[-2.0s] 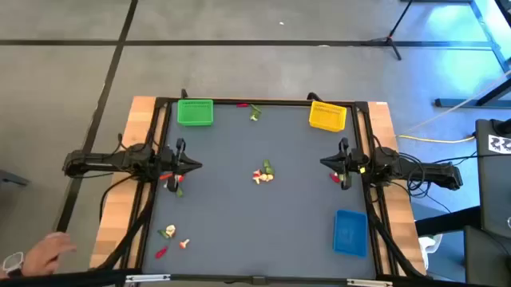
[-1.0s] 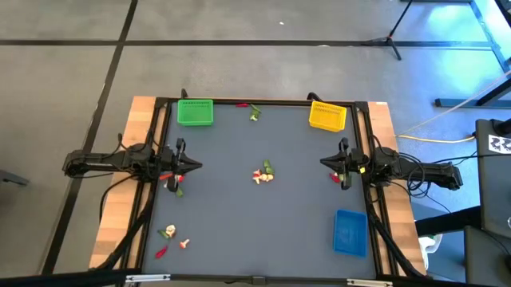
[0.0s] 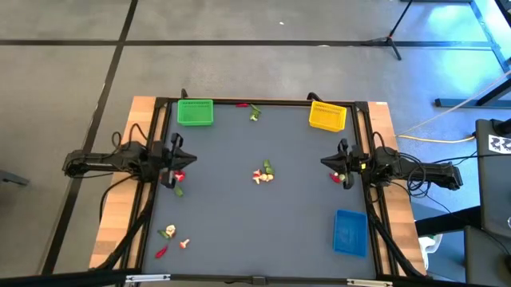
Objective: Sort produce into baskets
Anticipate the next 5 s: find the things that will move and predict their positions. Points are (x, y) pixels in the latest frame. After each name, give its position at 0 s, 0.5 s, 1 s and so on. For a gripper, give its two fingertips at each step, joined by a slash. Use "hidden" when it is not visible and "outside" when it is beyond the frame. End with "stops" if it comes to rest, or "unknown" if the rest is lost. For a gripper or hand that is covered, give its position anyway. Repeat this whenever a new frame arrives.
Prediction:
green toy broccoli: (269, 171) (269, 171) (269, 171) (269, 171) (269, 171) (269, 170) (273, 165) (293, 144) (312, 124) (328, 108) hidden
robot's left gripper: (196, 157)/(196, 157) (194, 141)/(194, 141) (203, 142)/(203, 142) (204, 141)/(204, 141) stops
robot's right gripper: (321, 161)/(321, 160) (317, 157)/(317, 156) (304, 158)/(304, 157) (286, 162)/(286, 159) (274, 170)/(276, 163) (270, 173)/(271, 167) (269, 171)/(270, 168) (280, 161)/(280, 159) (307, 127)/(308, 125) (328, 108)/(329, 108) (323, 112)/(325, 112)

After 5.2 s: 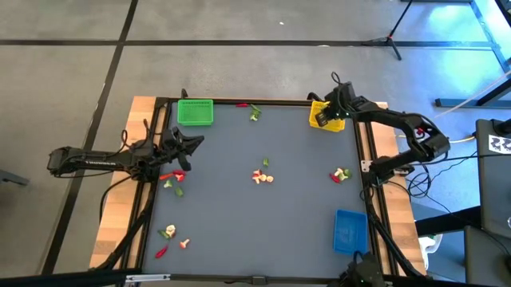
robot's right gripper: (322, 112)/(323, 111) (318, 111)/(324, 107) (285, 128)/(288, 119) (271, 156)/(271, 145) (265, 167)/(266, 157) (265, 164)/(265, 160) (278, 144)/(279, 141) (312, 110)/(314, 109) (325, 111)/(327, 110) (323, 115)/(329, 112) (300, 117)/(306, 111)

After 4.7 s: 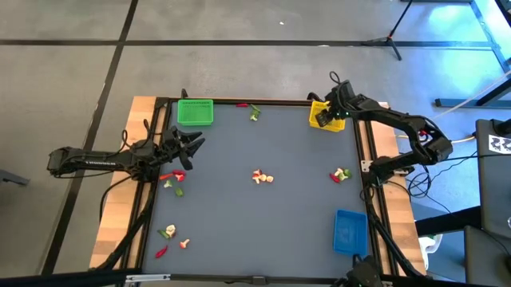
beige toy mushroom: (270, 179) (270, 179) (270, 179) (270, 179) (270, 177) (267, 164) (259, 147) (255, 148) (255, 148) (254, 148) (249, 144)
robot's left gripper: (202, 134)/(205, 139) (202, 134)/(205, 140) (202, 134)/(205, 140) (203, 134)/(206, 140) (203, 134)/(206, 140) (203, 134)/(206, 140) (213, 134)/(215, 141) (237, 139)/(239, 147) (253, 144)/(255, 151) (256, 148)/(257, 153) (256, 151)/(256, 151)
robot's right gripper: (320, 114)/(327, 110) (287, 132)/(291, 125) (276, 171)/(276, 161) (269, 183)/(268, 174) (269, 181)/(269, 179) (264, 162)/(264, 161) (256, 150)/(257, 148) (252, 151)/(252, 149) stops

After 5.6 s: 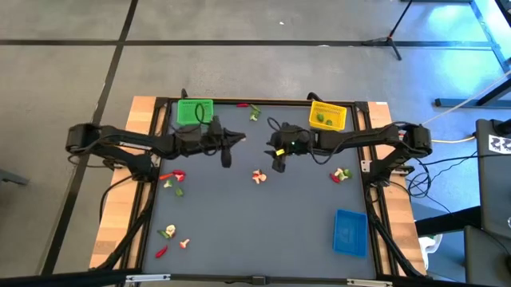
beige toy mushroom: (243, 139) hidden hidden hidden hidden hidden hidden hidden hidden hidden (195, 120)
robot's left gripper: (245, 134)/(245, 134) (217, 113)/(218, 113) (195, 101)/(195, 101) (189, 106)/(189, 106) (188, 107)/(189, 107) (187, 106)/(193, 108) (211, 105)/(216, 110) (229, 117)/(233, 123) (246, 117)/(250, 123) (252, 112)/(256, 117) (252, 115)/(253, 117)

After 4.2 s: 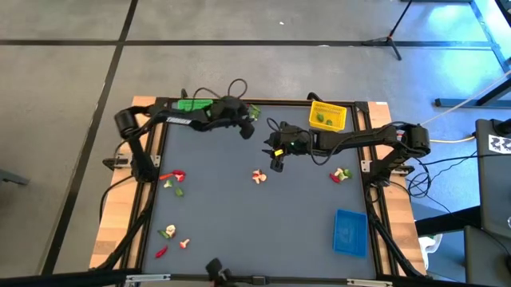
toy cauliflower floret: (254, 118) (254, 118) (252, 116) (242, 112) (236, 109) hidden hidden hidden hidden (205, 120) (205, 120)
robot's left gripper: (250, 113)/(255, 118) (251, 113)/(255, 118) (252, 115)/(252, 116) (248, 114)/(248, 114) (217, 103)/(217, 103) (200, 109)/(200, 110) (198, 111)/(200, 112) (208, 112)/(213, 117) (227, 134)/(230, 142) (242, 156)/(243, 163) (253, 174)/(254, 180)
robot's right gripper: (263, 150)/(265, 143) (264, 151)/(266, 144) (264, 151)/(266, 144) (271, 154)/(273, 147) (273, 154)/(275, 147) (273, 154)/(275, 147) (273, 154)/(275, 147) (272, 154)/(274, 147) (270, 154)/(272, 146) (268, 156)/(270, 149) (268, 157)/(270, 150)

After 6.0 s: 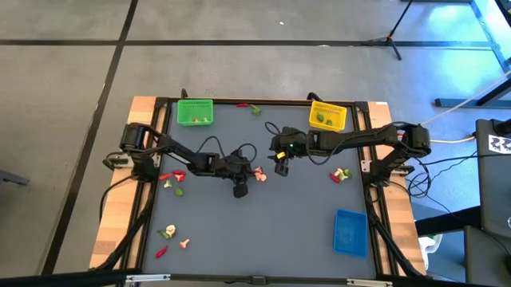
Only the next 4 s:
beige toy mushroom: (257, 176) (246, 170) (235, 164) (224, 148) (212, 130) (200, 112) hidden hidden hidden
robot's left gripper: (255, 175)/(255, 175) (249, 172)/(249, 172) (232, 164)/(232, 164) (224, 148)/(224, 148) (205, 120)/(205, 120) (196, 110)/(197, 110) (195, 109)/(198, 112) (206, 117)/(210, 122) (220, 128)/(223, 135)

